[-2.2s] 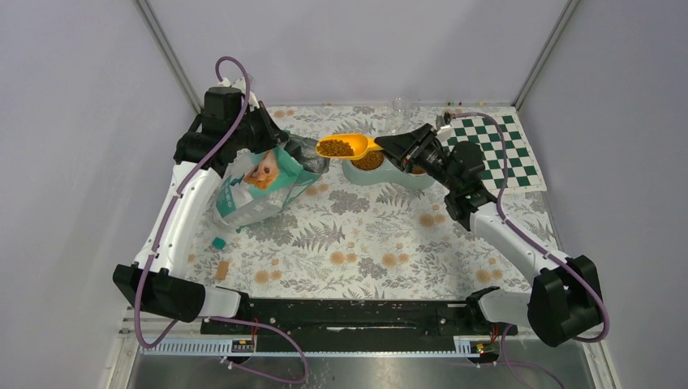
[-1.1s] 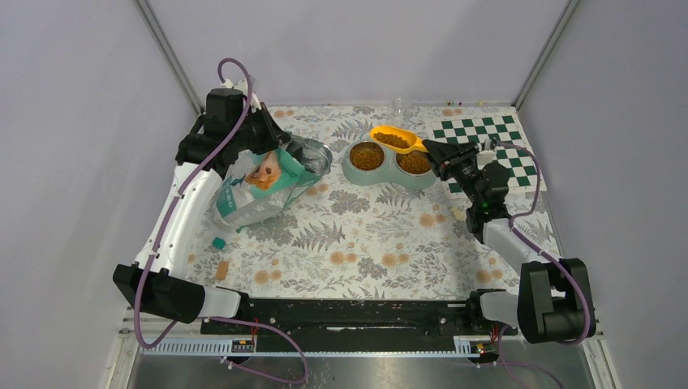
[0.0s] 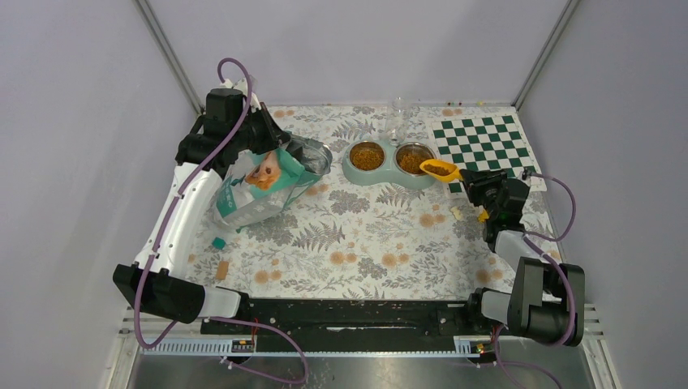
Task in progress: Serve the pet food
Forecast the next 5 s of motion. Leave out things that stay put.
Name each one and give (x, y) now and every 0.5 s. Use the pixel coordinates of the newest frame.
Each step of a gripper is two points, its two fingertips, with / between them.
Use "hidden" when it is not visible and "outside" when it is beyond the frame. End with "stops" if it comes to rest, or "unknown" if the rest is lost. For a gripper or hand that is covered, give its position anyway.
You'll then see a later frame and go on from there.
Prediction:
orange plastic scoop: (446, 172) (446, 173) (446, 162) (441, 163) (431, 179) (415, 215) (414, 219) stops
robot's right gripper: (462, 170)/(463, 176) (461, 170)/(463, 175) (459, 155)/(462, 160) (456, 150)/(462, 154) (442, 169)/(447, 173) (425, 207)/(429, 211) (431, 212)/(446, 228) (443, 192)/(464, 209) (348, 166)/(372, 163) (289, 175)/(307, 164) (289, 183)/(289, 183)

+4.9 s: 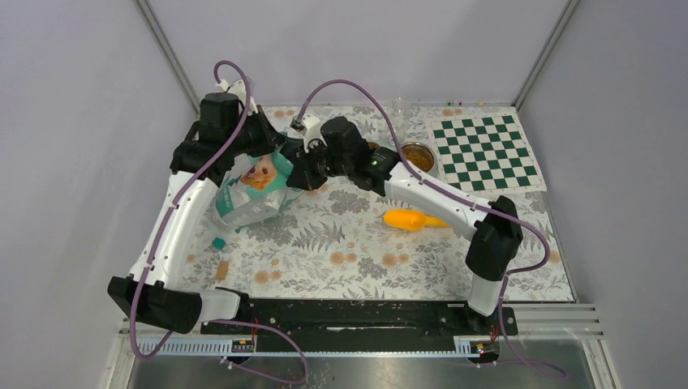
teal pet food bag: (264, 184) (312, 203) (331, 213) (339, 219) (347, 225) (349, 219) (320, 200) (316, 199) (312, 196) (310, 194) (324, 197)
robot's left gripper: (283, 140)/(284, 140) (276, 130)/(281, 129) (283, 134)/(299, 134) (320, 146)/(334, 154) (344, 150)/(350, 155) (331, 145)/(332, 145) (288, 146)/(289, 146) (276, 143)/(277, 143) (270, 141)/(271, 141) (266, 140)/(267, 140) (275, 143)/(277, 143)
robot's right gripper: (288, 183)/(289, 183) (300, 175)/(300, 175) (327, 208)/(327, 208) (336, 213)/(336, 213) (339, 214)/(339, 214) (348, 204)/(348, 204) (344, 193)/(346, 171) (342, 194)/(362, 162) (309, 191)/(330, 166) (316, 176)/(316, 176) (333, 174)/(333, 174)

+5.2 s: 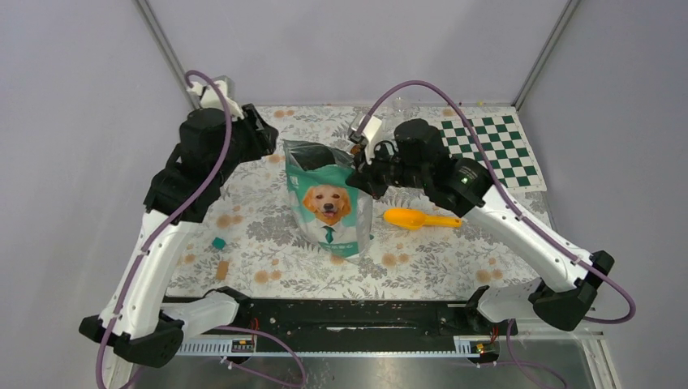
teal pet food bag: (329, 198) (343, 208) (346, 212) (347, 212) (346, 211) (343, 211) (345, 218) stops
robot's left gripper: (260, 134)/(276, 131) (258, 126)/(282, 132) (292, 157)/(303, 182) (312, 158)/(320, 185) (315, 175)/(315, 176) (301, 173)/(301, 175) (295, 174)/(300, 201) (305, 158)/(309, 193) (304, 179)/(305, 181) (299, 171)/(302, 185) (303, 178)/(304, 181)
robot's right gripper: (347, 180)/(347, 180) (363, 189)/(363, 189) (369, 192)/(369, 192) (368, 193)/(368, 193) (373, 189)/(373, 189) (381, 174)/(381, 174) (383, 193)/(388, 179) (368, 197)/(372, 173) (372, 184)/(372, 184) (375, 195)/(377, 177) (357, 187)/(359, 168)

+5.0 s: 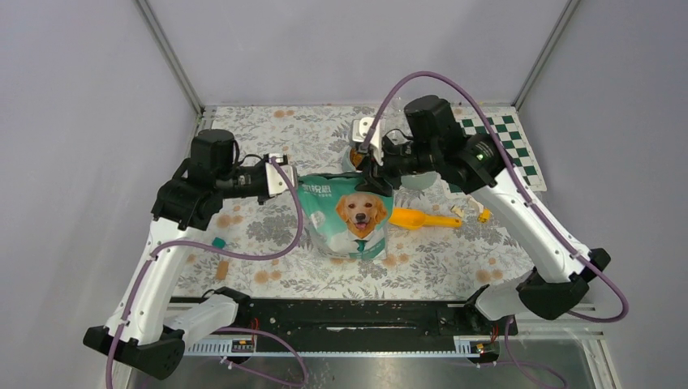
robot's right gripper: (355, 188)/(356, 170) (323, 187)/(323, 175) (319, 186)/(319, 186) (329, 190)/(328, 182) (341, 188)/(341, 181) (358, 181)/(358, 180) (375, 182)/(375, 182) (355, 181)/(355, 178) (349, 182)/(349, 173) (341, 175)/(341, 175) (324, 183)/(325, 172)

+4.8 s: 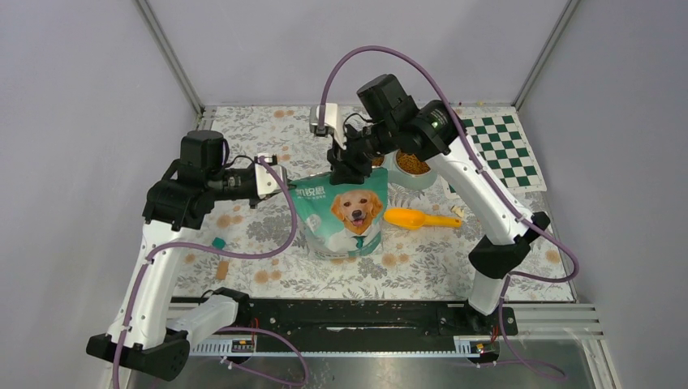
robot's left gripper: (296, 184)/(296, 185) (296, 183)/(296, 184) (296, 169)/(299, 184) (300, 143)/(308, 172) (289, 114)/(310, 140) (312, 124)/(327, 152) (343, 140)/(350, 174) (359, 153)/(363, 186) (361, 170)/(362, 184) (357, 177)/(357, 178) (341, 174)/(341, 174)
robot's right gripper: (330, 183)/(331, 170) (321, 179)/(321, 177) (336, 182)/(338, 163) (345, 182)/(353, 160) (368, 163)/(384, 143) (371, 178)/(383, 158) (368, 178)/(370, 172) (368, 178)/(368, 178) (371, 179)/(371, 179) (370, 176)/(370, 176) (365, 171)/(365, 171)

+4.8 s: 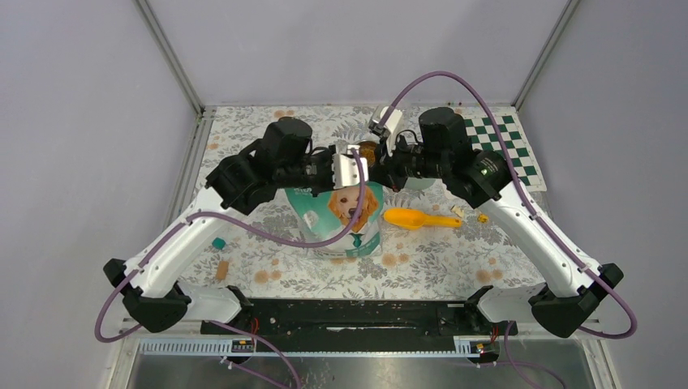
robot's left gripper: (349, 174)/(349, 175) (323, 169)/(323, 170) (300, 169)/(300, 170) (242, 167)/(247, 175) (279, 144)/(295, 173) (304, 147)/(314, 178) (311, 145)/(319, 176) (315, 167)/(315, 168) (312, 165)/(312, 166) stops
robot's right gripper: (366, 172)/(366, 172) (364, 168)/(364, 168) (363, 169)/(363, 169) (373, 170)/(377, 163) (337, 166)/(348, 139) (323, 166)/(326, 160) (324, 171)/(324, 171) (325, 171)/(325, 171) (329, 169)/(329, 169) (347, 169)/(348, 168) (371, 170)/(371, 170)

